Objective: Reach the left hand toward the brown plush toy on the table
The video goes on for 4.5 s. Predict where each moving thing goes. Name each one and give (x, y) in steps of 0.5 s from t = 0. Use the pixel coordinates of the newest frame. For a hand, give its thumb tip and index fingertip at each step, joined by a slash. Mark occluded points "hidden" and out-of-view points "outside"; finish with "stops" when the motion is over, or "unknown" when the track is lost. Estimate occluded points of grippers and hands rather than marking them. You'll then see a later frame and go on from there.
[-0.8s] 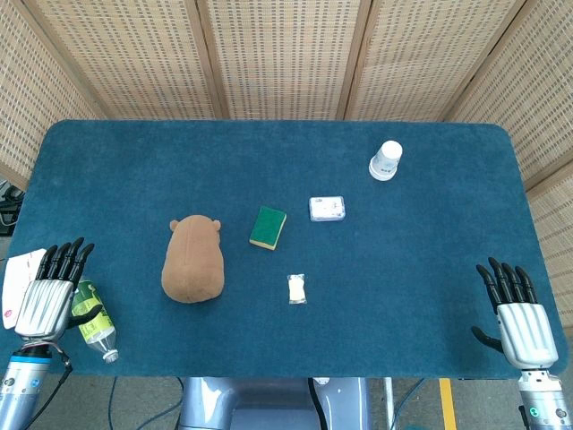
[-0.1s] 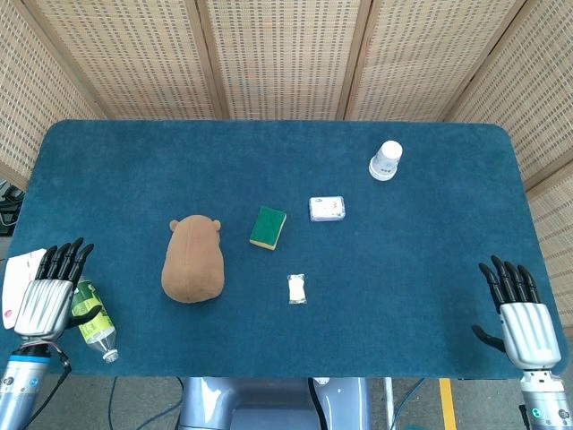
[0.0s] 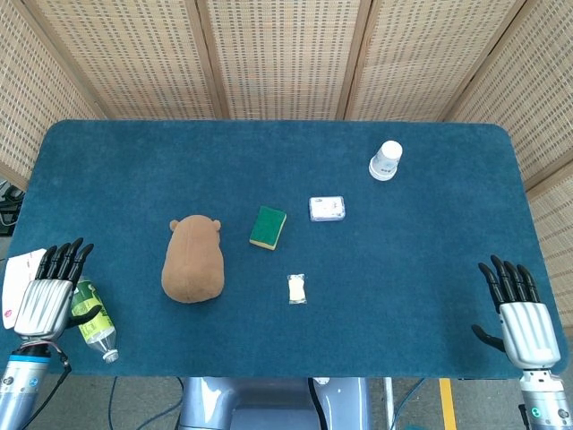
left robot hand: (100, 306)/(93, 245) (100, 306)/(91, 244) (101, 289)/(92, 231) (116, 240)/(121, 219) (145, 230)/(149, 215) (163, 228)/(167, 216) (174, 231)/(179, 219) (178, 231)/(184, 219) stops

